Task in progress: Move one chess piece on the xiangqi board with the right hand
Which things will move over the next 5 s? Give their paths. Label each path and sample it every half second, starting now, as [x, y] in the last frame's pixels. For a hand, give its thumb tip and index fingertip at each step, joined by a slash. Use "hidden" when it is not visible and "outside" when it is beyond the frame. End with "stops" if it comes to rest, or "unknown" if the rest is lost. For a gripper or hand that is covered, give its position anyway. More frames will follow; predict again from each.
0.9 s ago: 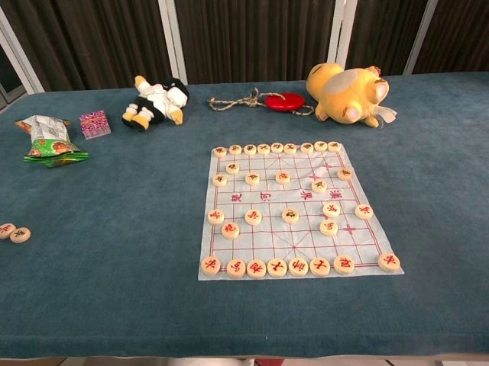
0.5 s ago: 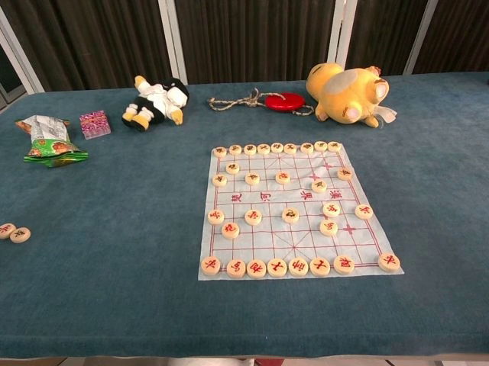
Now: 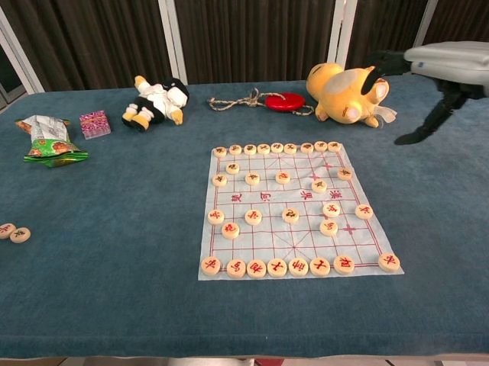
round xiangqi piece with red character: [283, 178] [283, 178] [283, 178] [283, 178] [283, 178] [283, 177] [279, 181] [283, 194] [287, 199] stops
five-fingered robot hand: [397, 142]/[364, 92] [321, 161]/[306, 136] [305, 174]/[292, 154] [297, 179]/[285, 161] [288, 182]/[278, 166] [285, 183]/[277, 170] [281, 187]/[273, 174] [286, 200]/[276, 187] [291, 206]/[280, 192] [292, 206]/[277, 189] [324, 191]/[291, 146]

